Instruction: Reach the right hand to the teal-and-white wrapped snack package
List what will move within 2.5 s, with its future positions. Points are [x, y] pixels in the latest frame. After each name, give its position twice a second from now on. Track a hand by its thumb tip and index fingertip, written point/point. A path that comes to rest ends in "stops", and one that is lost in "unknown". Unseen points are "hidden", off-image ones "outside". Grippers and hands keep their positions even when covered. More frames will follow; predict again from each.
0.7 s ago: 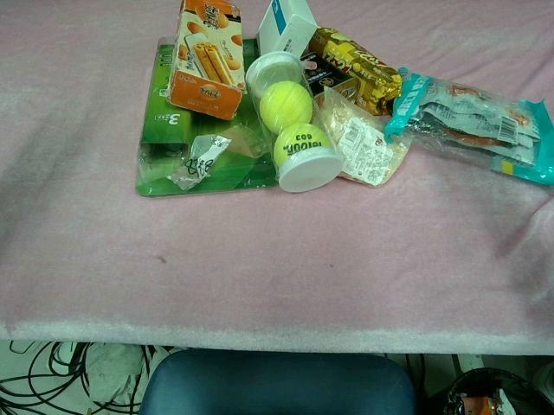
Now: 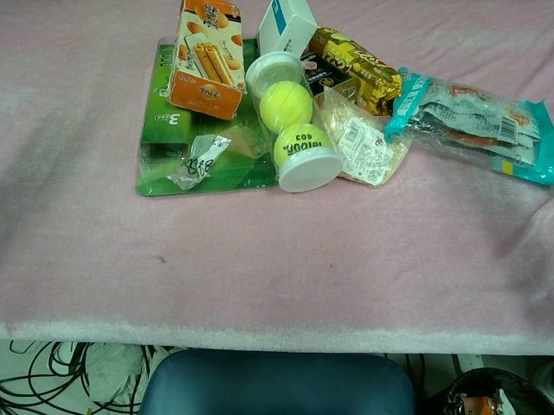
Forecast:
teal-and-white snack package: [475, 125] [475, 125] [475, 125] [479, 129] [474, 123] [525, 10]
right robot hand: outside outside [486, 173]/[455, 77] [476, 169]/[449, 85] [461, 146]/[450, 86] [528, 46]/[512, 0]

